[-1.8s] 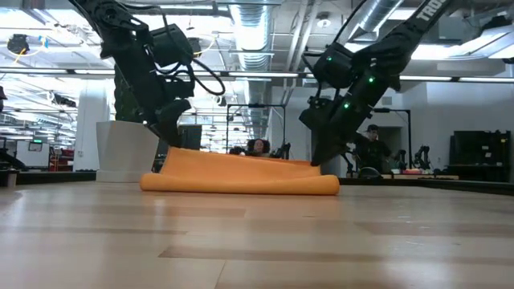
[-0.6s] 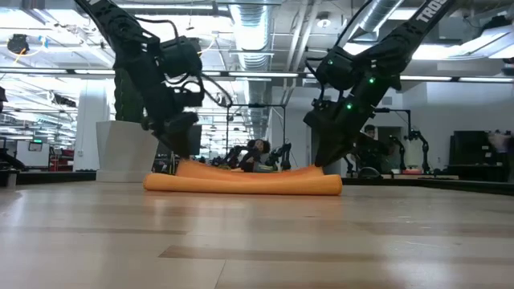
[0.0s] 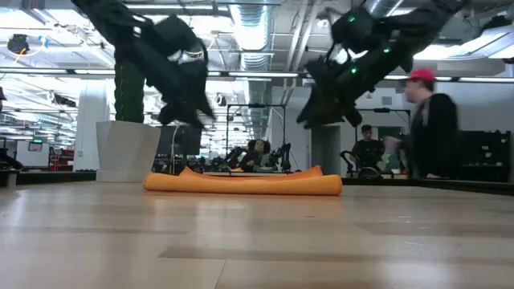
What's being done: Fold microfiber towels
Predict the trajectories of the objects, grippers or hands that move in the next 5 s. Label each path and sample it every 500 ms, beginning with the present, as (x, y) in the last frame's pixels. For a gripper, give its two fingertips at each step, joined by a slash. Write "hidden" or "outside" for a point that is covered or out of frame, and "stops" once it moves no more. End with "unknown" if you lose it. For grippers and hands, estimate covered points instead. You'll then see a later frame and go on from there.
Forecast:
robot's left gripper: (207, 132)/(214, 123) (185, 136)/(186, 136) (164, 169)/(164, 169) (156, 190)/(156, 190) (157, 189)/(157, 189) (153, 192)/(153, 192) (166, 172)/(166, 172) (193, 147)/(193, 147) (219, 160)/(219, 160) (239, 177)/(239, 177) (235, 181)/(235, 181)
robot's right gripper: (297, 123)/(305, 129) (303, 155)/(304, 156) (303, 181)/(304, 182) (312, 194)/(313, 195) (318, 203)/(319, 204) (327, 189)/(328, 189) (332, 159)/(333, 160) (344, 195)/(344, 195) (345, 155)/(345, 155) (354, 184)/(350, 181) (360, 197)/(359, 196)

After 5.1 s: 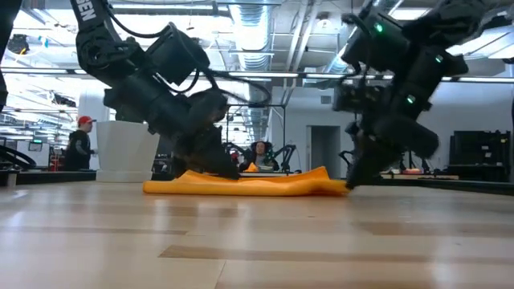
orange microfiber towel: (248, 184) (251, 183) (253, 183) (253, 182) (252, 180) (249, 180) (246, 180) (242, 180) stops
robot's left gripper: (239, 177)/(239, 177) (287, 173)/(287, 173) (304, 184)/(304, 184) (289, 179)/(289, 179) (289, 195)/(289, 195) (290, 198)/(290, 198) (283, 191)/(283, 191) (241, 166)/(241, 166) (229, 178)/(229, 178) (234, 175)/(234, 175) (212, 165)/(212, 165)
robot's right gripper: (351, 189)/(350, 188) (340, 177)/(339, 177) (353, 175)/(353, 175) (355, 176)/(354, 176) (341, 164)/(341, 164) (305, 142)/(305, 142) (282, 164)/(281, 164) (263, 160)/(262, 160) (257, 175)/(256, 174) (251, 178)/(249, 176) (240, 139)/(238, 137)

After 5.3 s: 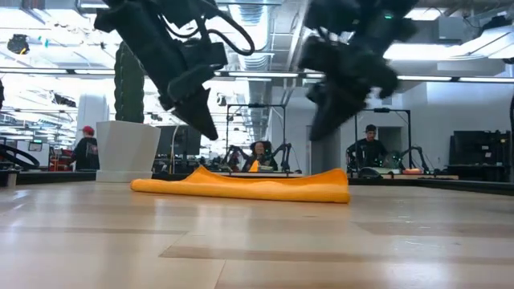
orange microfiber towel: (243, 187) (243, 187) (243, 187) (243, 187) (244, 186) (244, 181) (244, 176) (241, 175) (234, 176) (229, 174) (229, 173)
robot's left gripper: (215, 139)/(215, 139) (263, 150)/(263, 150) (259, 178)/(259, 178) (255, 181)/(255, 181) (254, 182)/(254, 182) (255, 181)/(255, 181) (234, 147)/(234, 147) (192, 175)/(192, 175) (184, 185)/(184, 185) (188, 182)/(188, 182) (190, 177)/(190, 177)
robot's right gripper: (316, 140)/(310, 140) (355, 159)/(342, 159) (357, 200)/(345, 199) (345, 193)/(335, 190) (346, 199)/(344, 198) (305, 160)/(305, 160) (282, 145)/(281, 145) (263, 148)/(262, 148) (225, 158)/(224, 157) (211, 151)/(210, 150) (207, 146)/(207, 146)

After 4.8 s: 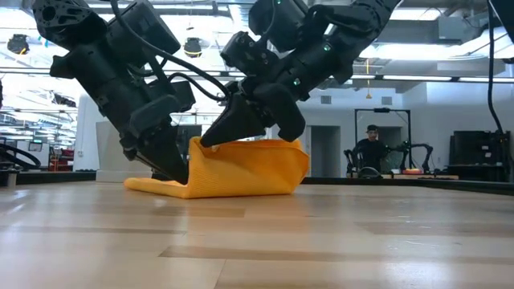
orange microfiber towel: (229, 173) (229, 173) (228, 171) (224, 174) (219, 175) (209, 181) (207, 182) stops
robot's left gripper: (188, 182)/(188, 182) (174, 137)/(174, 137) (161, 183)/(161, 183) (175, 197)/(175, 197) (176, 196)/(176, 196) (166, 186)/(166, 186) (166, 186)/(166, 186) (162, 183)/(162, 183) (152, 127)/(152, 127) (171, 97)/(171, 97) (175, 156)/(175, 156)
robot's right gripper: (205, 143)/(204, 142) (208, 147)/(207, 147) (204, 142)/(203, 141) (202, 162)/(201, 161) (194, 150)/(193, 149) (183, 150)/(182, 149) (162, 169)/(162, 168) (169, 183)/(169, 181) (158, 166)/(159, 161) (213, 134)/(213, 138) (240, 155)/(238, 158)

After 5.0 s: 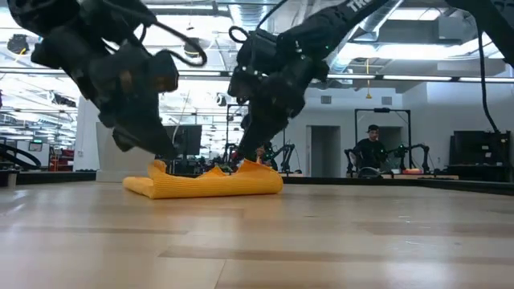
robot's left gripper: (175, 156)/(175, 156) (165, 173)/(165, 172) (152, 184)/(152, 184) (139, 191)/(139, 191) (140, 191)/(140, 191) (139, 192)/(139, 192) (143, 190)/(143, 190) (142, 190)/(142, 190) (141, 190)/(141, 190) (157, 148)/(157, 148) (124, 154)/(129, 151)
robot's right gripper: (240, 155)/(238, 158) (253, 186)/(252, 186) (235, 169)/(234, 169) (224, 131)/(224, 132) (196, 156)/(196, 157) (180, 114)/(180, 115) (141, 141)/(142, 142) (141, 191)/(141, 191) (159, 116)/(159, 117) (220, 138)/(221, 139) (231, 139)/(238, 141)

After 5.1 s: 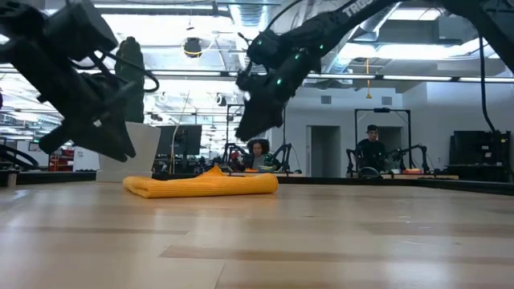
orange microfiber towel: (202, 185) (202, 185) (208, 186) (223, 188) (230, 189) (230, 189) (234, 188) (241, 187) (242, 183) (247, 174) (247, 171)
robot's left gripper: (127, 159)/(133, 156) (191, 132)/(192, 132) (264, 159)/(264, 159) (289, 197)/(289, 197) (277, 98)/(277, 98) (187, 130)/(193, 125) (165, 185)/(177, 179) (170, 193)/(173, 192) (194, 175)/(194, 175) (196, 141)/(196, 141) (190, 132)/(190, 132)
robot's right gripper: (236, 138)/(242, 141) (285, 129)/(286, 131) (325, 112)/(325, 113) (343, 91)/(343, 92) (300, 118)/(304, 123) (262, 168)/(274, 173) (259, 189)/(272, 191) (267, 192)/(268, 192) (269, 171)/(269, 171) (280, 157)/(280, 157) (285, 150)/(285, 150)

